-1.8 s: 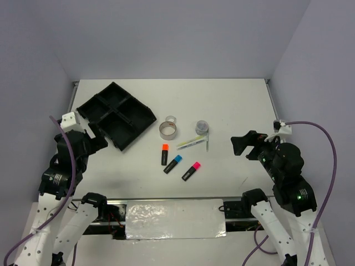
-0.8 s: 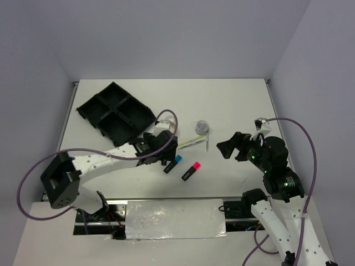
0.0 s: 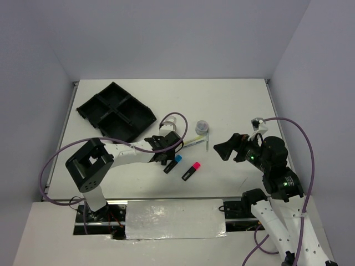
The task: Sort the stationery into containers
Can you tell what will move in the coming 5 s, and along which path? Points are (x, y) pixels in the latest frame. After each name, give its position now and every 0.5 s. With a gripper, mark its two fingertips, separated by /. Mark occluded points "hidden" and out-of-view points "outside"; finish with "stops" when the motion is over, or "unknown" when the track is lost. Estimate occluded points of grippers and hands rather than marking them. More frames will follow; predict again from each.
orange-capped highlighter: (165, 155) (164, 155) hidden hidden (93, 119) hidden (93, 119) stops
robot's left gripper: (158, 153)/(170, 154) (158, 155)/(163, 155) (120, 119)/(126, 116) (88, 98)/(92, 94) (86, 109)/(98, 99) (129, 108)/(147, 103) (159, 158)/(175, 166) (165, 162)/(177, 170) (166, 163)/(171, 165) (96, 104)/(100, 101) (90, 103)/(96, 97)

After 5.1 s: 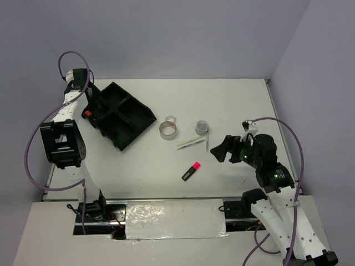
pink-capped highlighter: (191, 171) (191, 171) hidden hidden hidden hidden hidden (97, 114) stops
robot's left gripper: (88, 104)/(97, 96) (108, 100)/(123, 91) (185, 157)/(200, 166) (185, 169)/(196, 177) (180, 166)/(185, 168) (90, 106)/(94, 102) (89, 108)/(93, 105) (88, 112)/(100, 103) (156, 106)/(171, 106) (158, 128)/(168, 129) (157, 131)/(162, 131)
robot's right gripper: (211, 150)/(226, 148) (211, 150)/(226, 148) (228, 142)/(246, 141) (226, 147)/(244, 145) (225, 148)/(242, 146) (220, 149)/(237, 146) (217, 151)/(232, 147) stops

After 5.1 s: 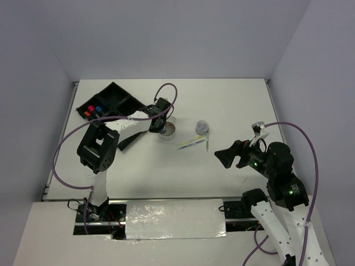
large tape roll: (167, 130) (164, 126) (141, 110) (118, 94) (112, 95) stops
small clear tape roll: (171, 120) (171, 120) (171, 120) (171, 120) (171, 120) (171, 120) (171, 120) (171, 120) (171, 120) (172, 117) (141, 87)
robot's left gripper: (157, 131)/(162, 132) (155, 126)/(155, 126) (115, 83)/(115, 83) (102, 91)/(103, 91) (101, 96)/(107, 92) (105, 91)/(121, 84) (164, 115)/(178, 116) (160, 114)/(169, 115) (161, 119)/(168, 119) (166, 121)/(167, 121) (141, 83)/(142, 83)

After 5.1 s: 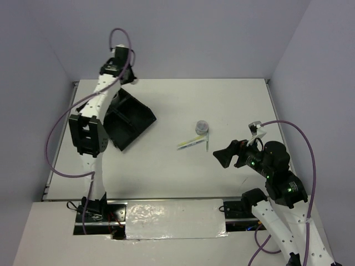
small clear tape roll: (134, 81) (104, 87) (111, 96) (110, 95) hidden (110, 95) (110, 95) (110, 95) hidden hidden hidden
small clear jar of clips: (202, 127) (202, 127) (202, 127) (202, 127) (202, 127) (202, 127) (202, 127) (187, 121) (142, 102) (134, 104) hidden
robot's left gripper: (128, 80)/(130, 80) (98, 89)/(101, 88) (103, 93)/(107, 91) (101, 89)/(115, 82) (158, 84)/(176, 85) (196, 124)/(210, 132) (198, 119)/(212, 128) (193, 120)/(203, 126) (135, 94)/(148, 92) (128, 103)/(140, 100) (127, 104)/(144, 100)
robot's right gripper: (214, 152)/(229, 148) (213, 153)/(229, 148) (213, 152)/(229, 148) (212, 151)/(228, 147) (217, 145)/(234, 146) (235, 144)/(254, 148) (229, 149)/(247, 149) (227, 149)/(246, 149) (217, 152)/(234, 150) (208, 147)/(225, 148) (209, 139)/(218, 140)

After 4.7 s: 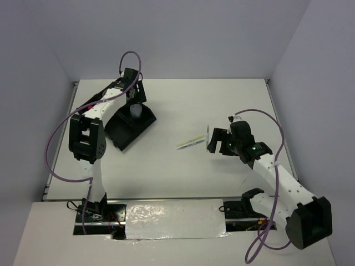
thin green pen: (207, 138) (207, 138) (208, 138) (210, 139) (190, 145) (174, 143) (160, 132) (115, 119) (114, 123) (115, 132) (115, 134)
robot's left gripper: (126, 105)/(141, 101) (132, 100)/(150, 96) (138, 134)/(156, 134) (140, 136)/(158, 136) (162, 141)/(174, 141) (172, 141)/(180, 141) (164, 126)/(164, 126) (114, 110)/(114, 110) (112, 114)/(112, 114) (104, 119)/(120, 115) (106, 125)/(125, 123)
robot's right gripper: (208, 147)/(225, 149) (208, 137)/(216, 138) (207, 138)/(213, 139) (210, 139)/(210, 139) (188, 145)/(188, 145) (178, 153)/(178, 153) (176, 148)/(188, 145) (195, 146)/(210, 144) (196, 149)/(212, 145) (192, 150)/(208, 148) (197, 138)/(207, 141)

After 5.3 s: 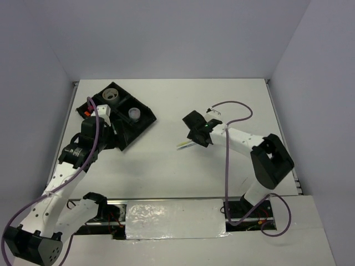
thin blue pen: (191, 145) (191, 145) (191, 146) (194, 149) (196, 157) (179, 160) (169, 161) (165, 159) (137, 131) (114, 117) (114, 123)
robot's left gripper: (107, 139)/(126, 137) (108, 138)/(127, 137) (109, 138)/(128, 137) (109, 138)/(128, 137) (119, 138)/(137, 138) (151, 144)/(163, 144) (157, 145)/(165, 144) (162, 143)/(163, 142) (138, 120)/(138, 120) (109, 101)/(110, 100) (109, 106)/(113, 105)
robot's right gripper: (194, 137)/(203, 141) (194, 141)/(202, 146) (193, 142)/(201, 146) (198, 145)/(204, 149) (203, 150)/(203, 150) (175, 151)/(175, 151) (165, 152)/(165, 152) (160, 150)/(161, 150) (171, 140)/(185, 134) (192, 142)/(208, 136) (195, 143)/(211, 137)

